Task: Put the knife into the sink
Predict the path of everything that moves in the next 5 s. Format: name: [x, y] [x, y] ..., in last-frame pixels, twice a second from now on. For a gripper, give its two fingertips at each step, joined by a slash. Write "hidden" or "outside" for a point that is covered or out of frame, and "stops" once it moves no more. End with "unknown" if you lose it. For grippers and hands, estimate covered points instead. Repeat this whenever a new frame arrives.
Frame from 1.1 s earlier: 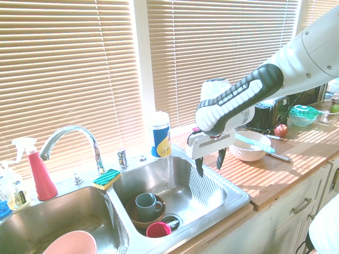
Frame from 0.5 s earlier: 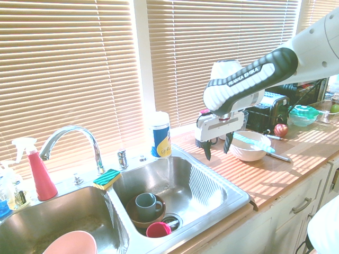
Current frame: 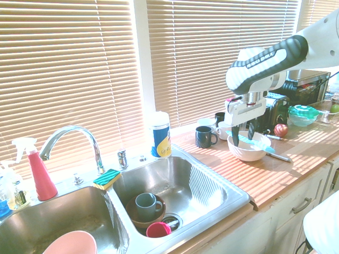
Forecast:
light blue knife: [251, 142] [251, 142] [251, 142] [250, 142] [248, 140] [244, 132] [229, 125] [196, 133] [182, 160] [180, 186] [179, 209]
robot gripper: [236, 147]/[250, 140] [255, 147]/[268, 141] [253, 148]/[266, 143] [252, 149]/[261, 144] [251, 145]/[256, 141] [247, 137]/[251, 135] [233, 130]/[235, 128] [201, 139]/[204, 136] [187, 166]/[191, 162] [184, 192]/[188, 188] [182, 216]/[186, 212]

